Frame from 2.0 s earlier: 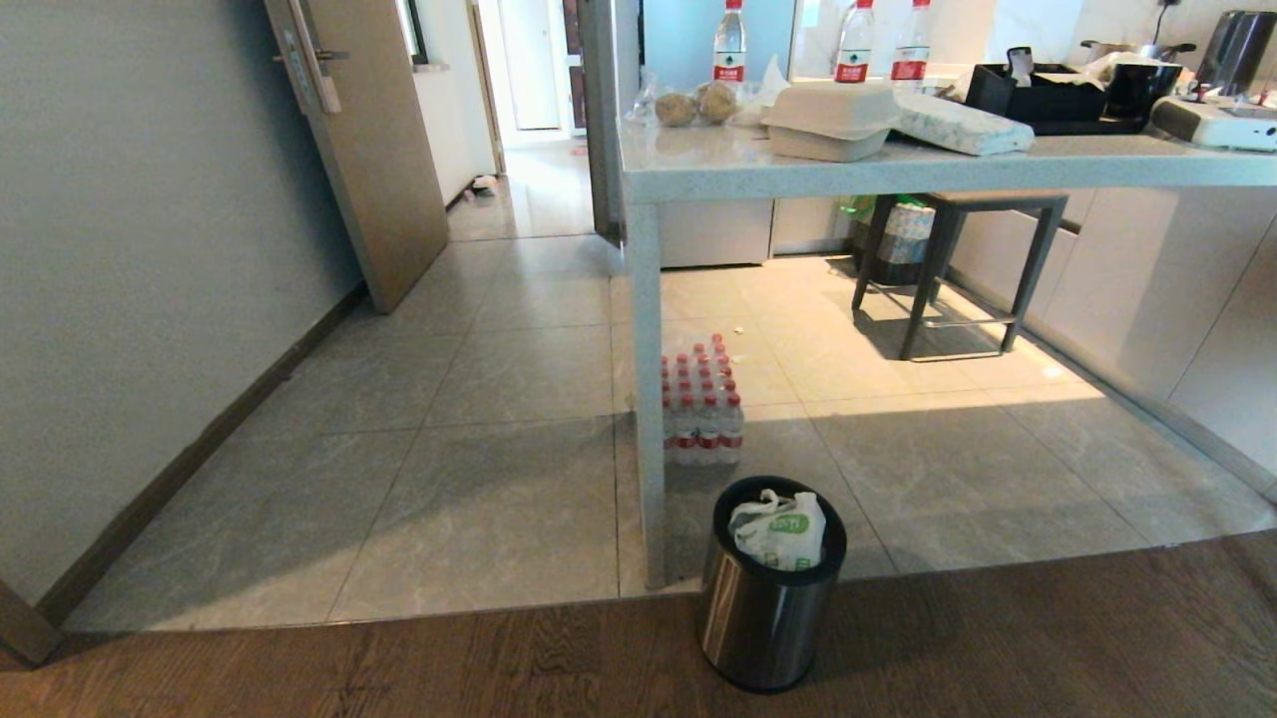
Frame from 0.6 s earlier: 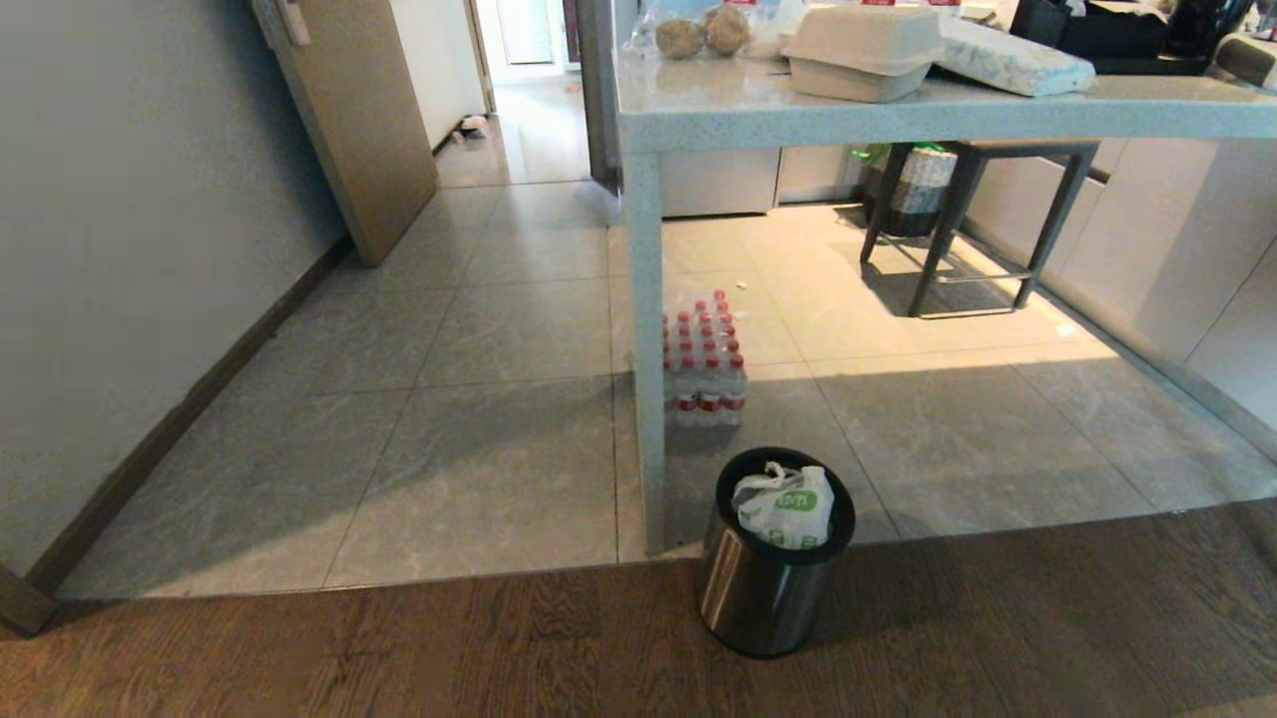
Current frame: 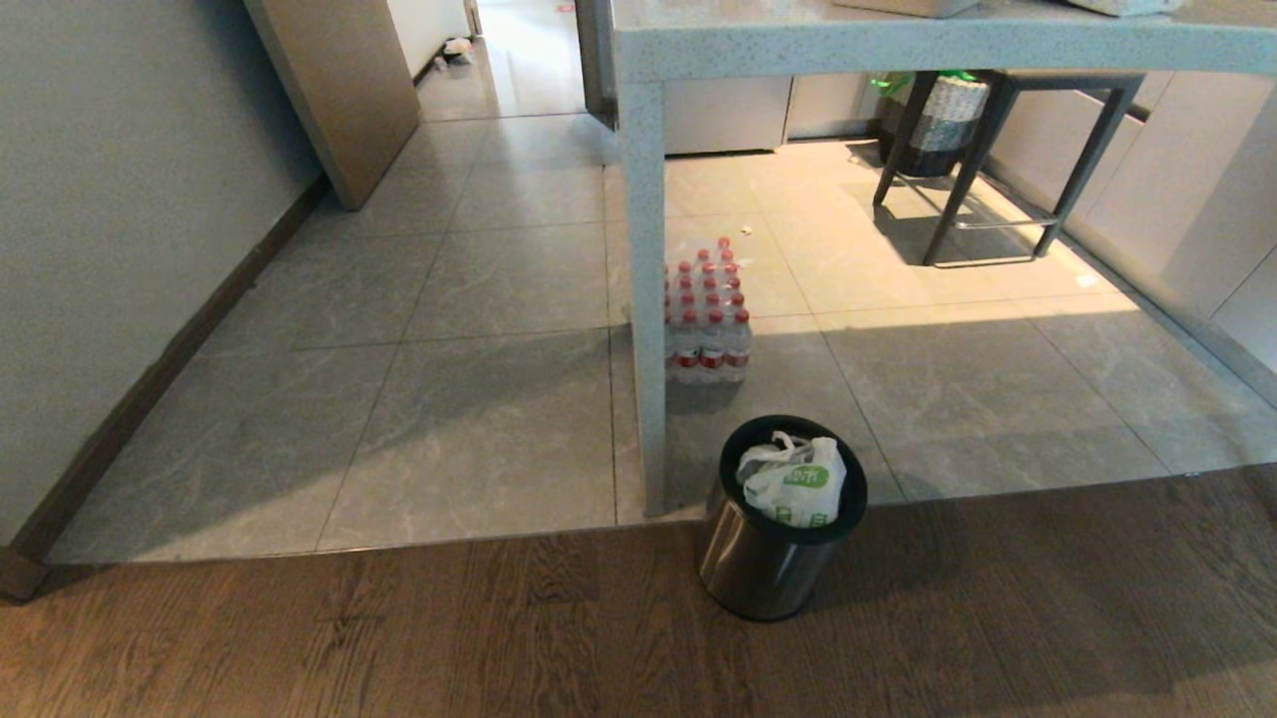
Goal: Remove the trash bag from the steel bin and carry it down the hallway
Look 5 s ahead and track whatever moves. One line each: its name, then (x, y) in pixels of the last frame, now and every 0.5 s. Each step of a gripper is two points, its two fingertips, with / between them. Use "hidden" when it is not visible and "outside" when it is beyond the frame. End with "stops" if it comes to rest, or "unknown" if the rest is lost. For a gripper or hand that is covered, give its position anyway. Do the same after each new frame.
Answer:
steel bin outer sleeve with black rim: (782, 515) (787, 488) (793, 471) stops
white plastic trash bag with green print: (788, 493) (795, 469) (803, 454) stops
robot's right gripper: outside outside outside outside (1133, 382)/(1135, 381) (834, 420)/(836, 419) (778, 483)/(816, 468) (750, 491)/(802, 469) (729, 502)/(785, 476) (718, 497)/(776, 470) (739, 492)/(769, 478)

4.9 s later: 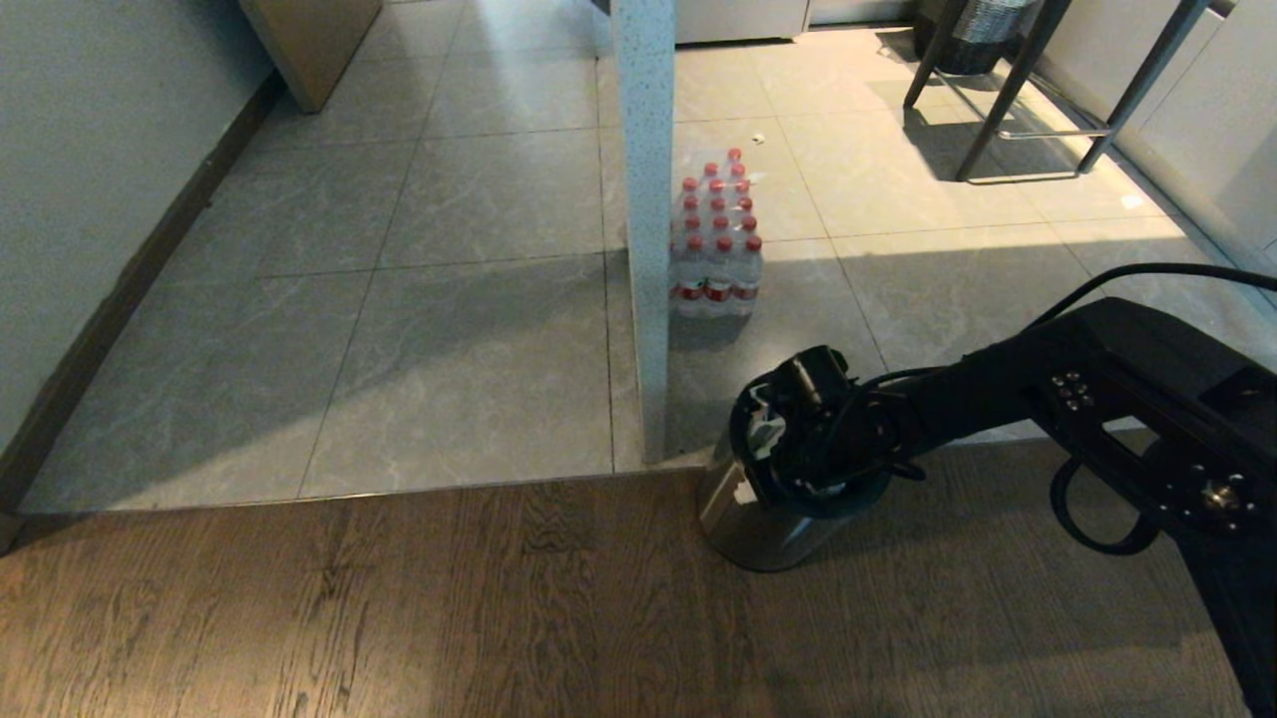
steel bin outer sleeve with black rim: (794, 469) (806, 459) (818, 450) (861, 415) (963, 347) (1132, 335) (1145, 369) (1162, 416) (1151, 461) (1140, 470) (1139, 471)
robot's right gripper: (737, 492)/(770, 476) (751, 467)/(766, 460) (766, 431)/(780, 422) (833, 401)/(848, 390) (946, 301)/(964, 289) (1179, 266)/(1204, 256) (1148, 301)/(1171, 297) (1141, 362)/(1162, 361) (1130, 402)/(1149, 402) (1126, 401)/(1184, 400) (1114, 378)/(1145, 377)

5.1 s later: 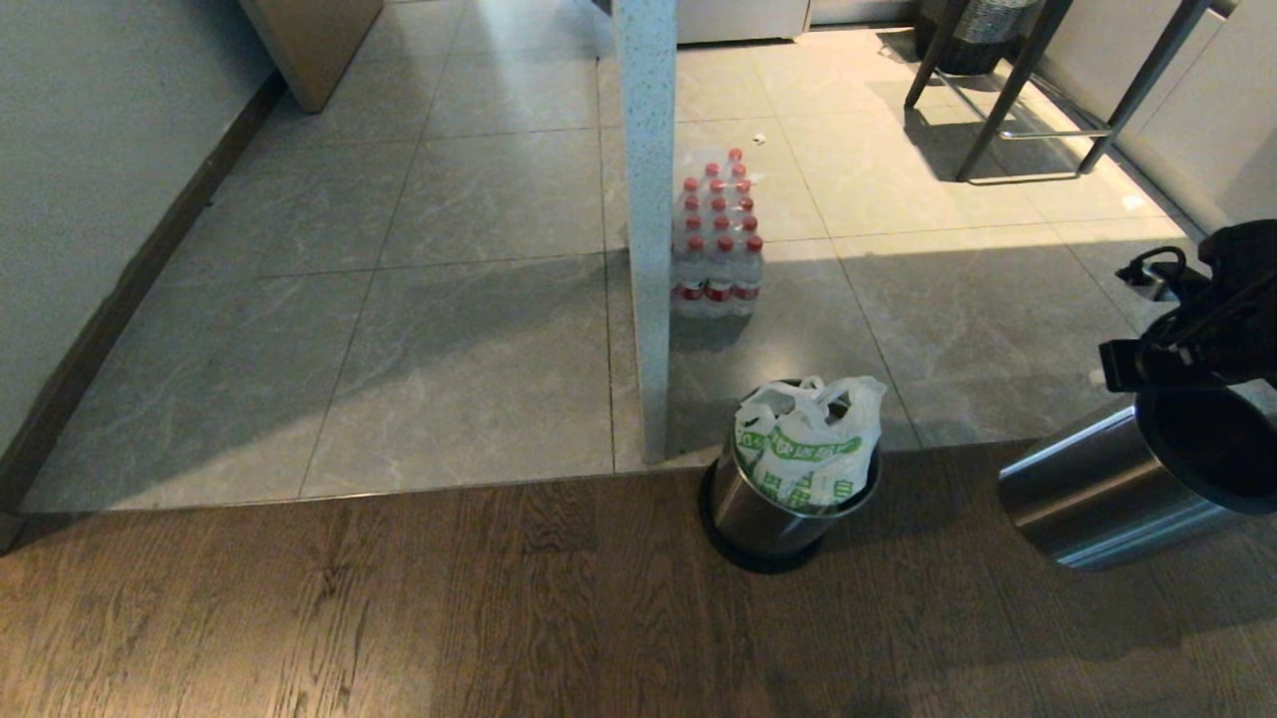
white plastic trash bag with green print: (804, 453) (804, 453) (804, 453) (802, 451) (801, 452) (800, 453) (798, 453) (799, 449) (814, 436) (901, 391) (1103, 480)
robot's right gripper: (1105, 374)/(1117, 374) (982, 378)/(995, 378) (871, 384)/(916, 395) (814, 366)/(866, 384) (802, 376)/(858, 395) (784, 382)/(837, 403) (760, 390)/(805, 406) (781, 394)/(783, 395) (808, 361)/(810, 362) (933, 256)/(936, 257) (1206, 325)/(1209, 325)

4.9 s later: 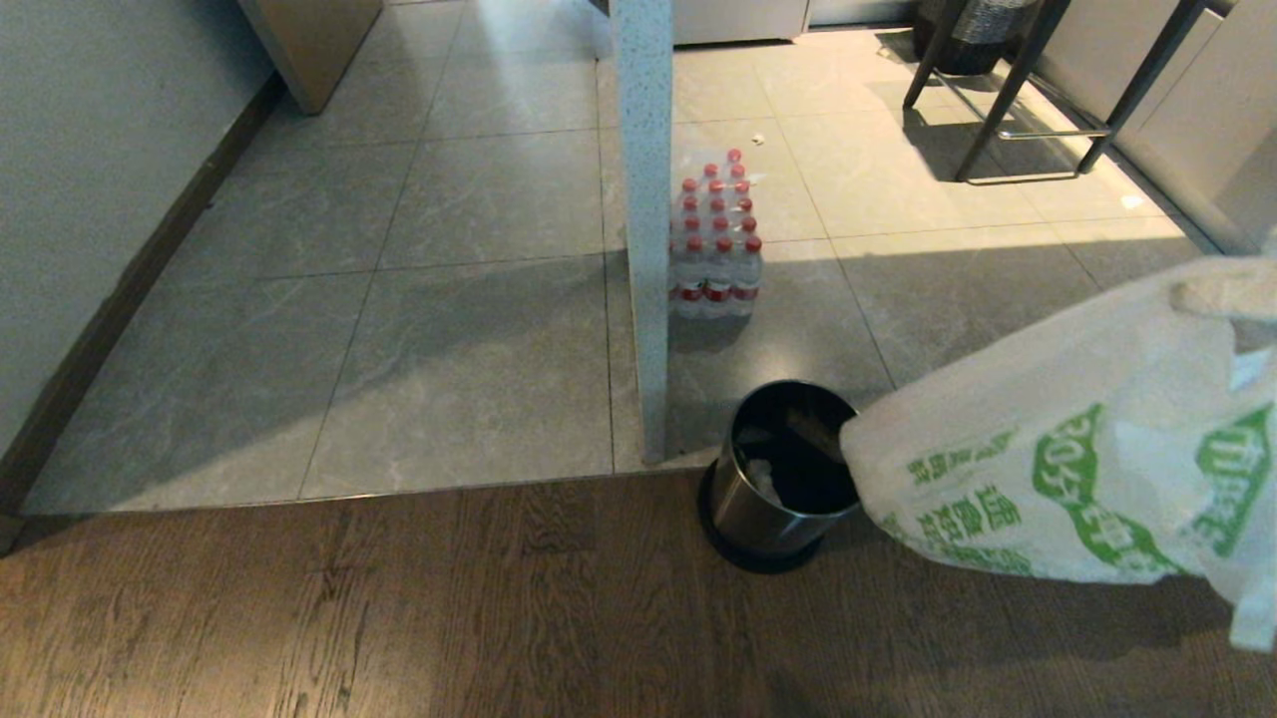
steel bin outer sleeve with black rim: hidden (1139, 471) (1139, 471) (1139, 471) (1139, 471) (1139, 469) (1127, 448) (1116, 426) (1138, 422) (1185, 421) (1227, 422)
white plastic trash bag with green print: (1097, 443) (1135, 702) (1107, 708) (1128, 705) (1135, 713) (1118, 710) (1122, 713) (1127, 716) (1134, 713) (1115, 713) (1122, 713)
robot's right gripper: (1183, 274)/(1185, 274) (1244, 649)/(1247, 647) outside outside stops

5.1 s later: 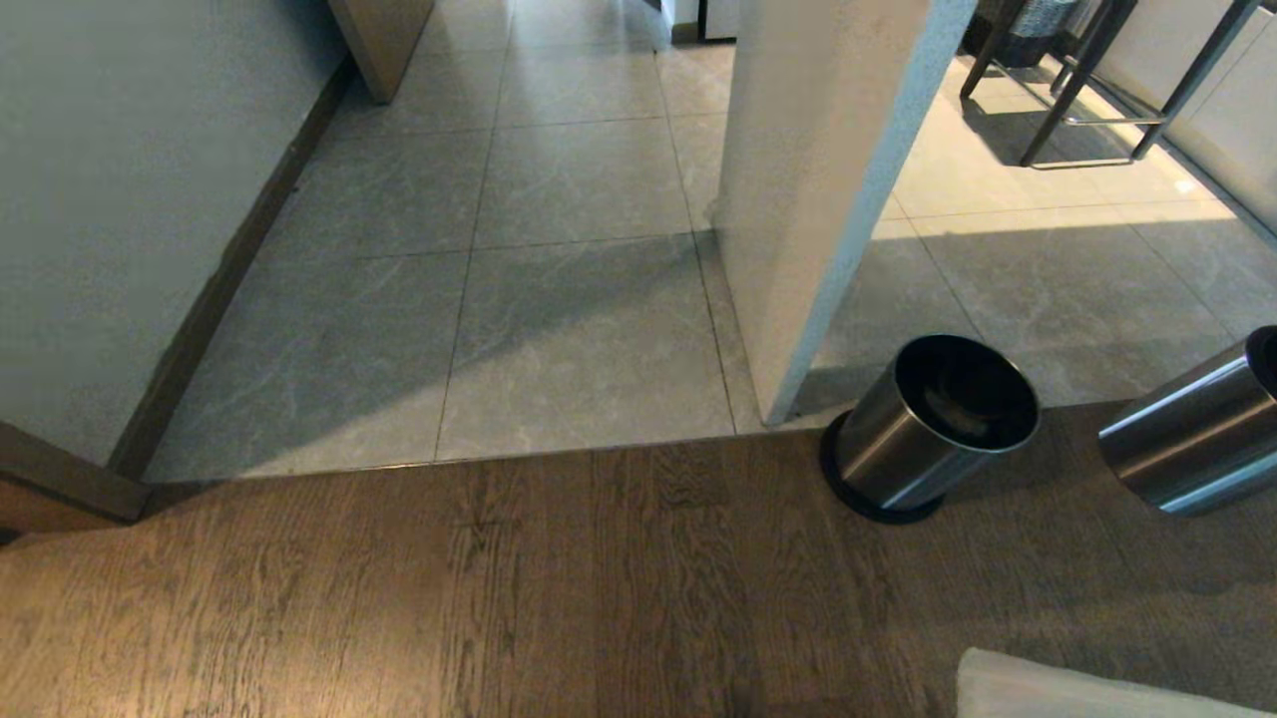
steel bin outer sleeve with black rim: (1237, 423) (1263, 427) (1273, 435) (1273, 461) (1275, 517) (1275, 549) (1275, 558) (1275, 577) (1275, 601) (1275, 613) (1275, 631)

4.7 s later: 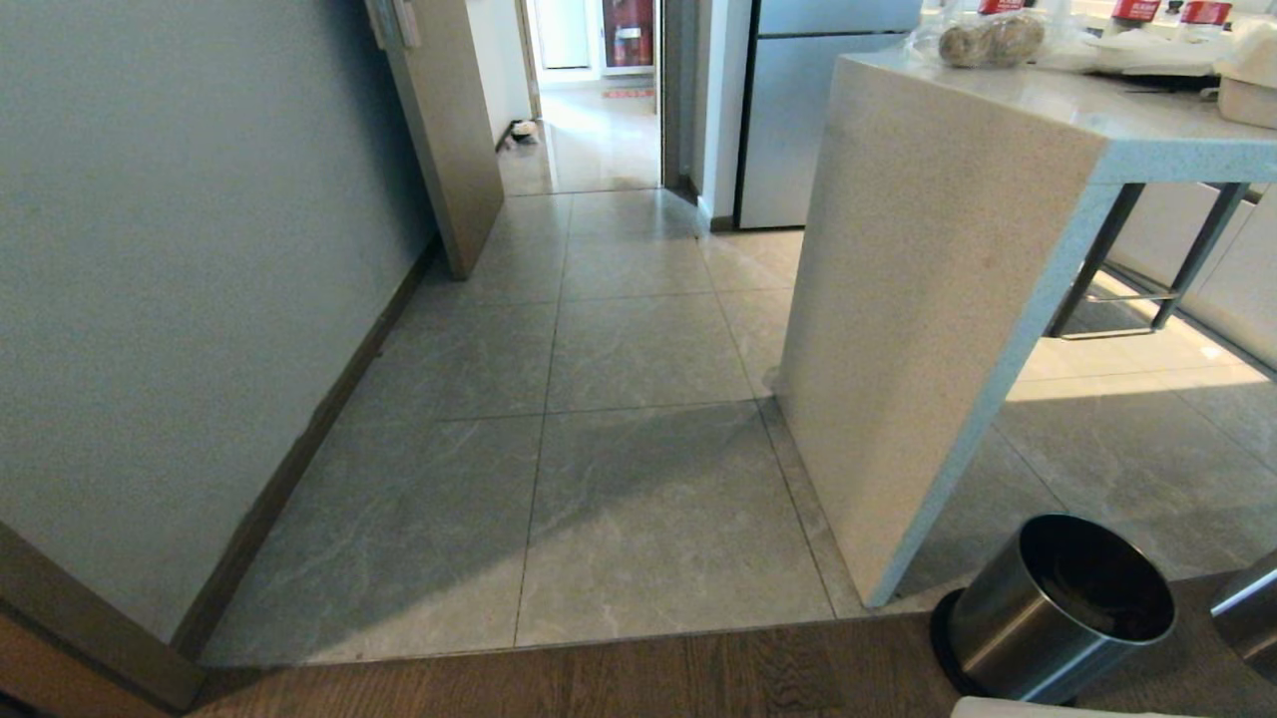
steel bin outer sleeve with black rim: (1275, 614) (1275, 646) hidden hidden hidden hidden hidden hidden hidden hidden hidden

